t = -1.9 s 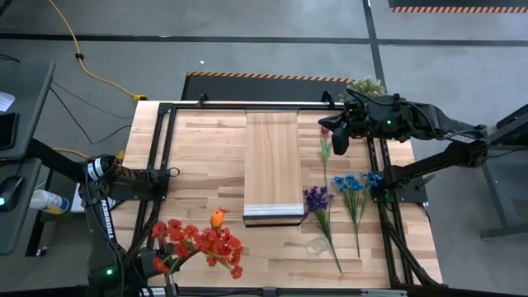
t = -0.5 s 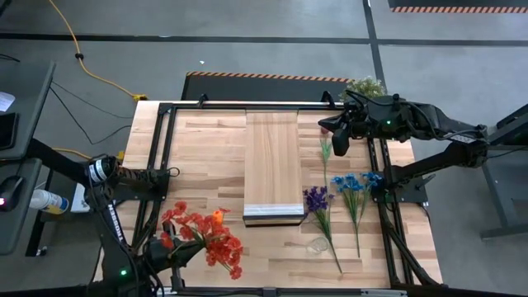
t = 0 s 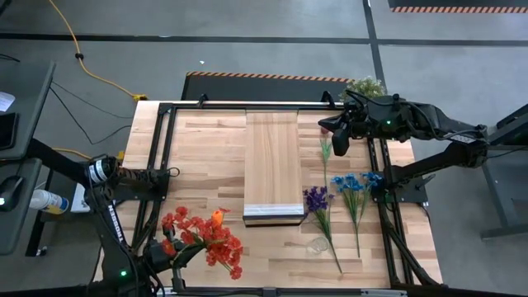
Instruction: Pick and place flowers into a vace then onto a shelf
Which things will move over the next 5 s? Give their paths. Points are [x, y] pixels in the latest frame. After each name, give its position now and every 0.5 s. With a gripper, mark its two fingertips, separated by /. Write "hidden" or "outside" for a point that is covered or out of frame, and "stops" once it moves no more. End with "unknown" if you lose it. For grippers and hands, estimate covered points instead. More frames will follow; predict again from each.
red flower bunch: [192, 236] [193, 238] [193, 241] [193, 244] [193, 247] [193, 250] [193, 253] [193, 256] [192, 257] stops
robot's left gripper: [205, 242]/[205, 245] [206, 244]/[206, 246] [207, 244]/[207, 248] [208, 248]/[209, 252] [208, 249]/[209, 255] [208, 249]/[210, 258] [197, 256]/[199, 271] [189, 258]/[189, 275] [190, 263]/[190, 279] [188, 276]/[187, 294] [180, 290]/outside

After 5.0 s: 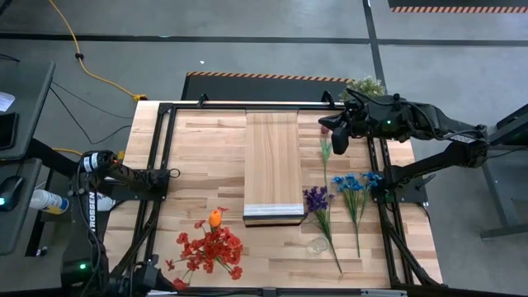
robot's left gripper: [180, 290]/outside [176, 294]/outside [174, 279]/outside [173, 256]/[170, 278] [174, 232]/[173, 252] stops
robot's right gripper: [319, 121]/[319, 121] [320, 126]/[320, 126] [335, 135]/[335, 135] [342, 138]/[342, 138] [333, 145]/[333, 145] [336, 146]/[337, 146] [335, 139]/[345, 133] [333, 133]/[345, 127] [328, 135]/[340, 129] [335, 127]/[348, 120] [338, 127]/[351, 121]

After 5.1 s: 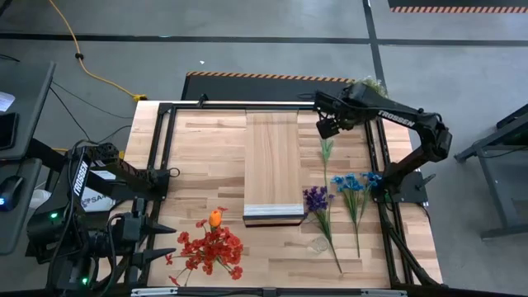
robot's right gripper: [338, 128]/[351, 123] [340, 122]/[353, 118] [339, 131]/[352, 128] [334, 144]/[346, 142] [321, 151]/[332, 150] [319, 150]/[330, 150] [322, 156]/[333, 156] [328, 158]/[339, 159] [324, 155]/[335, 156] stops

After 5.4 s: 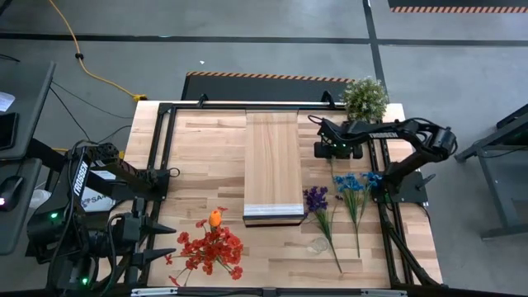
dark red tulip: [332, 163] [328, 162] [325, 160] [324, 154] [323, 144] [323, 138] [327, 145] [335, 157] [344, 186] [329, 218] [325, 220]
robot's right gripper: [327, 159]/[334, 159] [324, 155]/[325, 155] [322, 156]/[322, 156] [322, 150]/[322, 150] [323, 137]/[323, 137] [316, 132]/[316, 132] [315, 136]/[315, 136] [330, 166]/[330, 166] [337, 199]/[337, 198] [324, 226]/[324, 226] [312, 228]/[312, 228]

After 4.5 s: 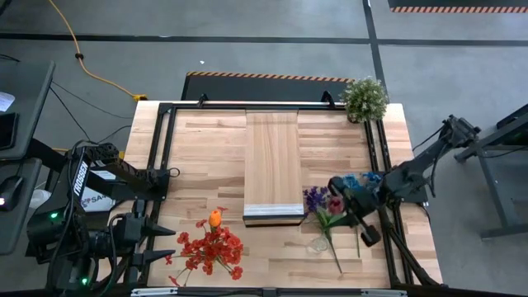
dark red tulip: [329, 218] [325, 220] [320, 223] [318, 222] [318, 221] [318, 222] [319, 223] [319, 226] [317, 232] stops
robot's right gripper: [324, 226]/[324, 226] [312, 228]/[312, 228] [313, 226]/[313, 226] [313, 225]/[313, 225] [314, 228]/[313, 226] [315, 231]/[314, 229] [316, 231]/[315, 228] [318, 237]/[316, 231] stops

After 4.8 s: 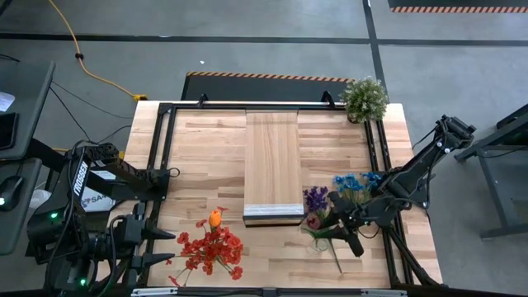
robot's right gripper: [318, 237]/[316, 231] [326, 233]/[322, 227] [346, 229]/[340, 222] [347, 223]/[341, 215] [348, 199]/[344, 191] [372, 171]/[368, 162] [372, 114]/[375, 109] [386, 96]/[390, 91] [383, 112]/[385, 107] [362, 165]/[365, 161] [364, 192]/[368, 188]

